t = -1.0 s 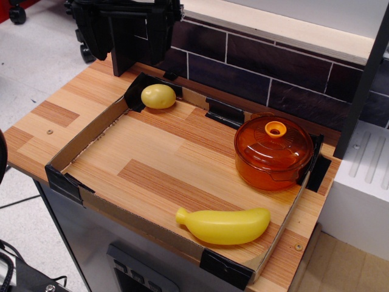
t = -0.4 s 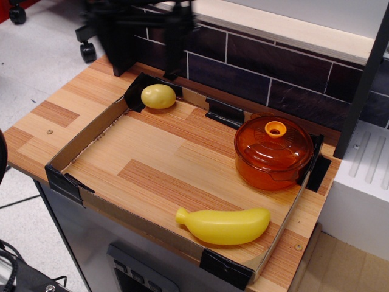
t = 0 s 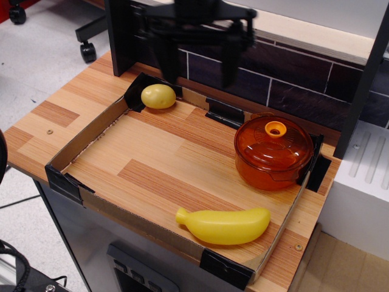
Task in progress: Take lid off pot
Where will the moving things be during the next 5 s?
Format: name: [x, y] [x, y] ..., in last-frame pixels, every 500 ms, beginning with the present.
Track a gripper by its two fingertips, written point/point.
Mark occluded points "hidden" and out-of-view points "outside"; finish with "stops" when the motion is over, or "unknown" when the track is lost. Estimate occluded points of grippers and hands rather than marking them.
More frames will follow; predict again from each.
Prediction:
transparent orange pot lid: [274, 142] [274, 142] [274, 142] [274, 142] [274, 142] [274, 142] [274, 142] [259, 102] [204, 63] [161, 101] [137, 139]
black robot gripper: [171, 82]/[227, 86] [222, 94]/[276, 97] [247, 110]/[301, 114] [251, 119]/[303, 124] [249, 127]/[301, 133] [252, 134]/[297, 141] [261, 136]/[287, 140] [243, 95]/[272, 96] [184, 52]/[213, 52] [143, 90]/[170, 91] [124, 128]/[146, 133]

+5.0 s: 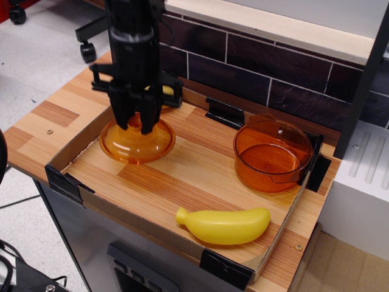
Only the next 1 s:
transparent orange pot lid: [137, 139] [146, 144] [157, 147]
black robot gripper: [124, 128]/[146, 133] [126, 130]/[155, 137] [124, 125]/[166, 135]

